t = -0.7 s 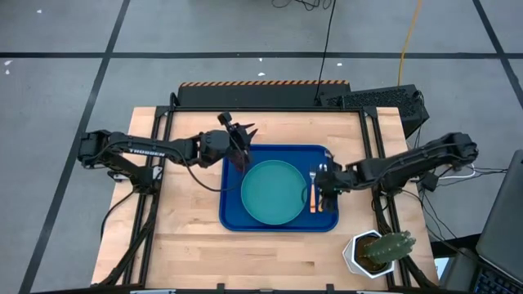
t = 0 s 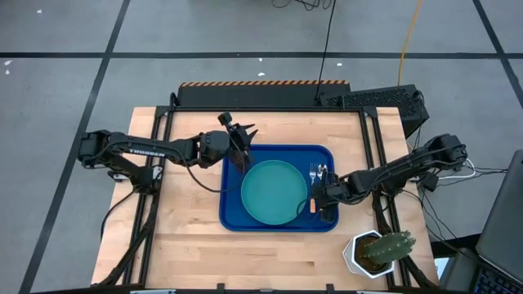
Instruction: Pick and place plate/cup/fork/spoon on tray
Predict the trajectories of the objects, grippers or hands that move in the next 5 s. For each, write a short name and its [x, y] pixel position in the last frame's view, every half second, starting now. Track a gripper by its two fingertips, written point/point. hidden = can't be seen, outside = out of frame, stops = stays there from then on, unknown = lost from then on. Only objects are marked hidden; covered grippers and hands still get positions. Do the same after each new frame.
robot's left gripper: [255, 125]/[257, 129] [255, 125]/[257, 129] [255, 125]/[257, 129] [255, 125]/[258, 130] [261, 139]/[263, 145] [228, 158]/[228, 162] [213, 163]/[213, 163] [209, 169]/[209, 169] [211, 174]/[211, 174] [208, 175]/[208, 175] [206, 171]/[206, 172]
robot's right gripper: [315, 203]/[316, 198] [316, 202]/[317, 198] [315, 202]/[316, 198] [320, 197]/[320, 192] [325, 184]/[326, 180] [336, 175]/[336, 170] [331, 178]/[331, 173] [329, 177]/[328, 175] [326, 178]/[326, 178] stops

